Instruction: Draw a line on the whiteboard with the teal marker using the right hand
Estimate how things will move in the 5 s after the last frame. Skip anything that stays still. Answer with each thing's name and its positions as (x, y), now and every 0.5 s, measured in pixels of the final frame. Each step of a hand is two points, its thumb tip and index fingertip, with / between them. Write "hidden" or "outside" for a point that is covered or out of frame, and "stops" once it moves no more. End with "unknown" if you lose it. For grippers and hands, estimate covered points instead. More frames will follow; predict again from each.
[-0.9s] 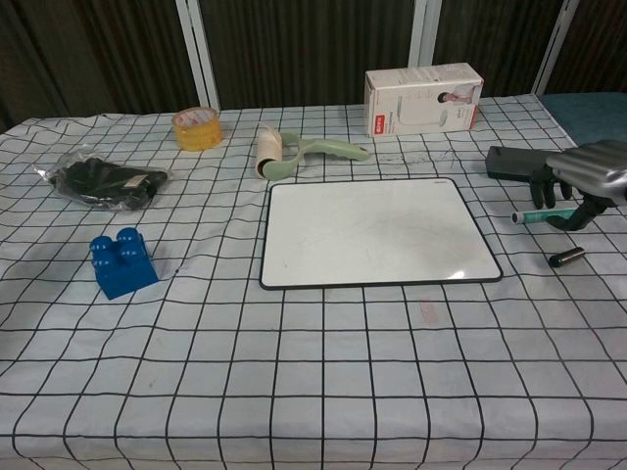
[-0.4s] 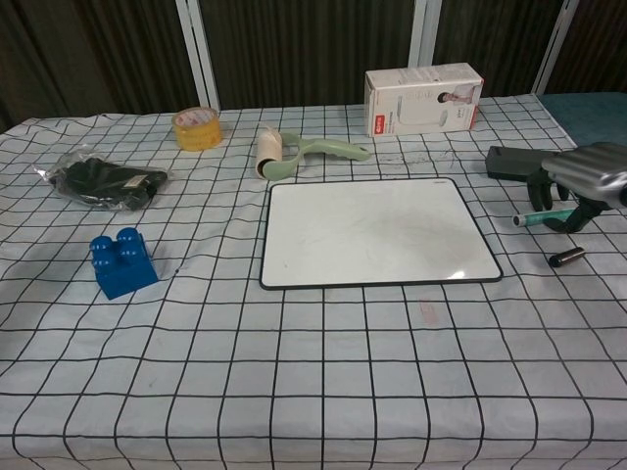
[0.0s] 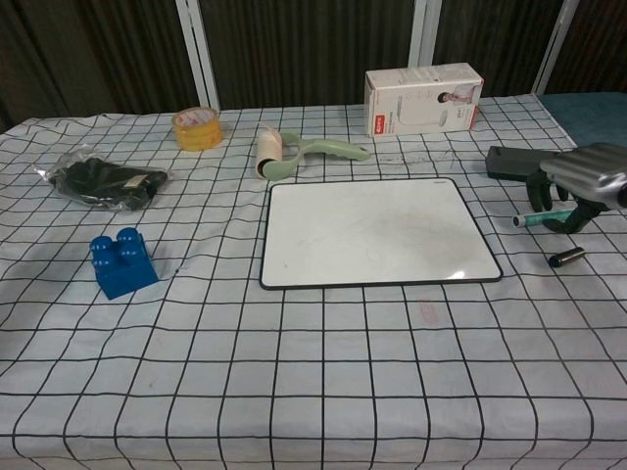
teal marker: (556, 216) (556, 216) (549, 200) (487, 143) (414, 156) (378, 172) (386, 183) (403, 195) (424, 204) (420, 171) (403, 190)
right robot hand: (544, 222)/(538, 211) (543, 223)/(538, 211) (533, 205)/(530, 191) (485, 140)/(490, 131) (413, 150)/(416, 141) (376, 163)/(379, 154) (382, 174)/(386, 164) (395, 187)/(399, 176) (413, 196)/(416, 185) (410, 164)/(414, 154) (392, 183)/(396, 173)

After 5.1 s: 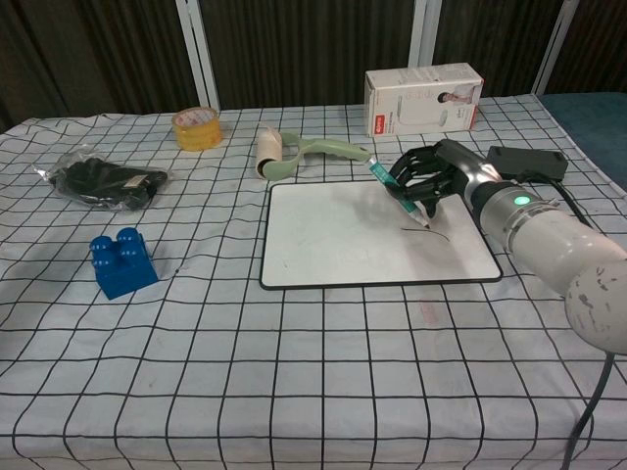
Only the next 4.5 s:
teal marker: (400, 194) (403, 194) (401, 196) (403, 195) (410, 186) (453, 181) (544, 196) (581, 219) (570, 212) (574, 214)
right robot hand: (388, 187)/(392, 177) (392, 188)/(395, 178) (390, 190)/(394, 180) (391, 189)/(396, 179) (399, 183)/(404, 172) (441, 179)/(443, 168) (530, 200)/(528, 187) (574, 224)/(563, 204) (591, 208)/(555, 158) outside

